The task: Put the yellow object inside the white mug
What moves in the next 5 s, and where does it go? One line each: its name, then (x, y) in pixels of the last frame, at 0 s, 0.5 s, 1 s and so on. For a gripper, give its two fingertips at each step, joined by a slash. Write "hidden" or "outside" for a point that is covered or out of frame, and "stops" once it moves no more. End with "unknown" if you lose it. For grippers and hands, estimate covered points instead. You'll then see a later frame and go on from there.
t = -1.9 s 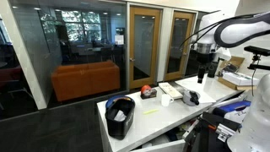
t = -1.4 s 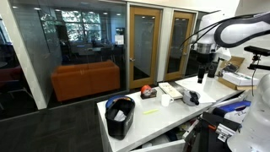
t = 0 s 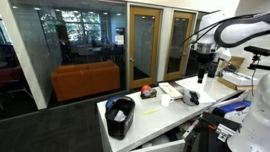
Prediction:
gripper: (201, 75)/(199, 82) (201, 75)/(199, 82) (201, 75)/(199, 82) (200, 75)/(199, 82) (194, 76)/(191, 83) (185, 81)/(177, 87) (172, 84)/(161, 88) (163, 87)/(151, 89) (163, 92)/(151, 93) (161, 96)/(149, 96) (160, 96)/(148, 96)

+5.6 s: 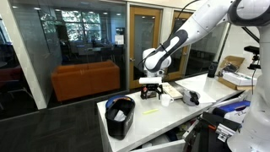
yellow highlighter pen: (151, 111) (151, 111) (151, 111) (151, 111) (151, 111) (150, 111) (150, 111) (150, 110) (151, 105) (153, 100) (155, 98)
gripper: (159, 99)/(147, 98) (156, 105)/(145, 104) (158, 107)/(148, 105) (158, 108)/(148, 106) (158, 111)/(149, 108) (156, 110)/(149, 108) (153, 109)/(151, 109) (153, 109)/(152, 109) (154, 103)/(153, 102) (156, 97)/(155, 96) (158, 94)/(156, 94)

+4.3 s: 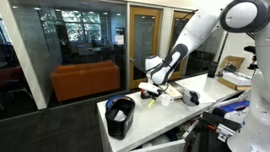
yellow highlighter pen: (152, 102) (154, 99) (155, 97) (158, 93) (162, 92) (164, 94) (165, 96) stops
gripper: (155, 99)/(154, 99) (157, 95)/(156, 94) (158, 93)/(157, 92) (161, 88)/(160, 87) (165, 87)/(164, 86) stops

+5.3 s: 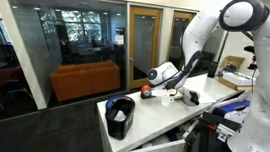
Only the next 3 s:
gripper: (168, 89)/(166, 89) (169, 89)/(165, 88) (171, 88)/(162, 87) (168, 85)/(157, 85) (168, 88)/(157, 88) (167, 87)/(156, 88) (170, 85)/(159, 87)

